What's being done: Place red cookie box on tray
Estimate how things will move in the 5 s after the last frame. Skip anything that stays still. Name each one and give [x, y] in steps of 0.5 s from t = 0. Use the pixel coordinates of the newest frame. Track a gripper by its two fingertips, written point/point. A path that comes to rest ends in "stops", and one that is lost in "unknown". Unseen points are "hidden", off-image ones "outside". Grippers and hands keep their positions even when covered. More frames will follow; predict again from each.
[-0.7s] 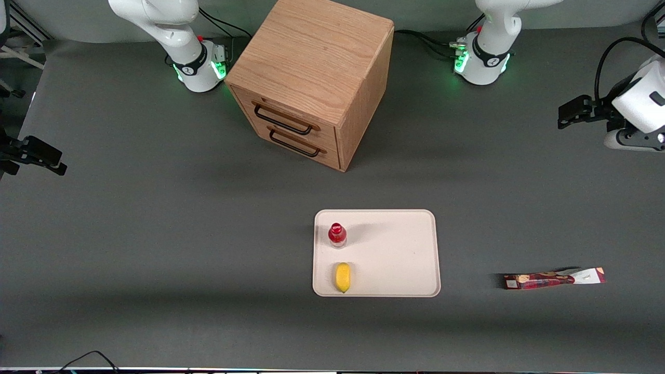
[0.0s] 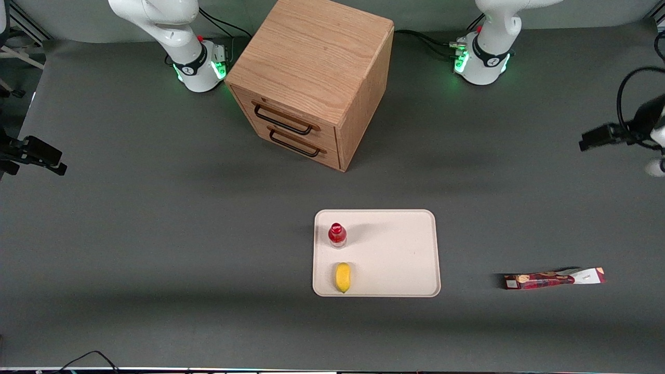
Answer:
red cookie box: [554, 278] [554, 278] [554, 278] [554, 278] [554, 278] [550, 270] [546, 261] [532, 250] [469, 244] [435, 250] [431, 254]
gripper: [581, 146]/[624, 141] [591, 210]/[621, 186] [580, 273]/[595, 243] [560, 295]/[565, 265] [548, 296]/[552, 271] [551, 285]/[552, 281] [559, 282]/[560, 279] [521, 250]/[524, 249] [454, 234]/[457, 234] [423, 253]/[426, 253] [422, 256]/[425, 256]

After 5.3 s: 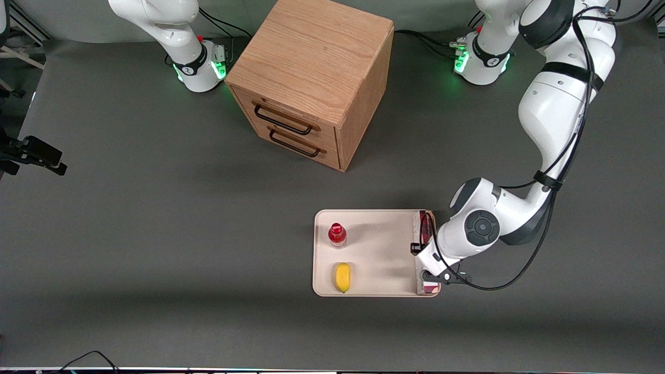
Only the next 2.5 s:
gripper: [419, 255]/[429, 256] [425, 252]/[455, 254] [471, 223]/[509, 225] [558, 150]/[607, 155] [566, 89]/[617, 93] [560, 92]/[610, 97]

